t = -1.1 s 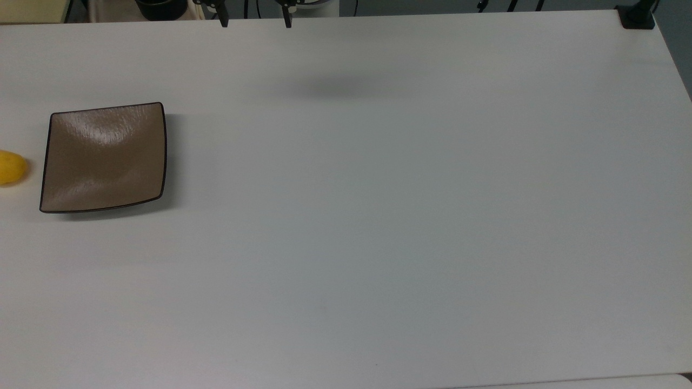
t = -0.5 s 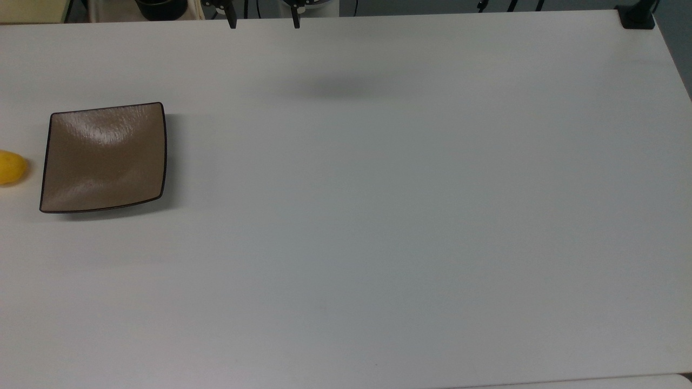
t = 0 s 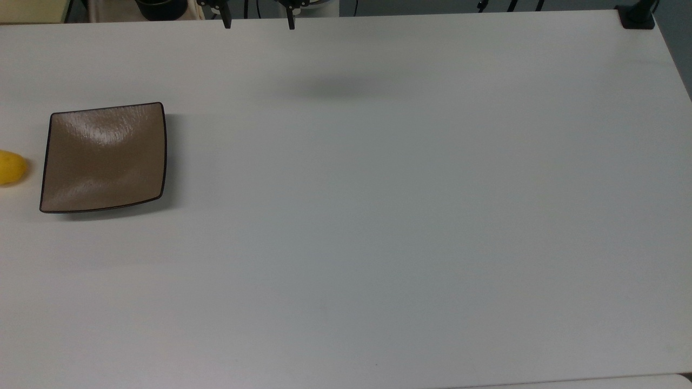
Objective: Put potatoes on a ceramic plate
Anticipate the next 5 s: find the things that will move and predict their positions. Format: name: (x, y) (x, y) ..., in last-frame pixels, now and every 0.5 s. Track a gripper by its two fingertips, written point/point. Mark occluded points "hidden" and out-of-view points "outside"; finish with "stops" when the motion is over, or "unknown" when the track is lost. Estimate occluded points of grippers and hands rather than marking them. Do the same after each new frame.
gripper: (232, 23)/(289, 23) (226, 23)/(284, 23) (205, 24)/(263, 27) (121, 47)/(174, 60) (48, 39)/(77, 65) outside outside outside outside (6, 161)/(5, 191) outside

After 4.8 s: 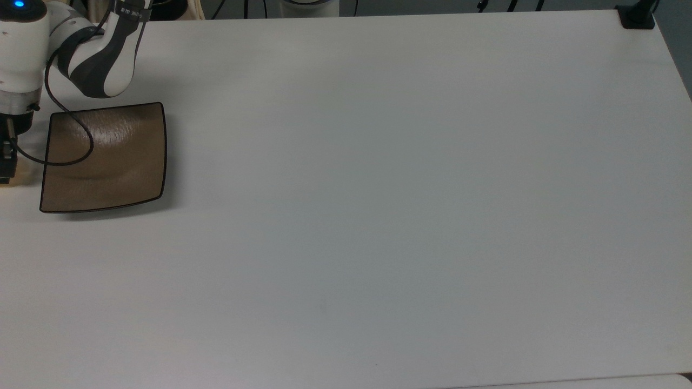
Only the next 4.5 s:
yellow potato: hidden hidden hidden (25, 170) (103, 168) (118, 156) stops
gripper: (2, 167)/(2, 189) outside outside (39, 166)/(43, 186) (63, 169)/(73, 198) (62, 159)/(72, 189) (88, 115)/(114, 144) (176, 69)/(224, 87) (235, 36)/(290, 35) (259, 32)/(315, 25)

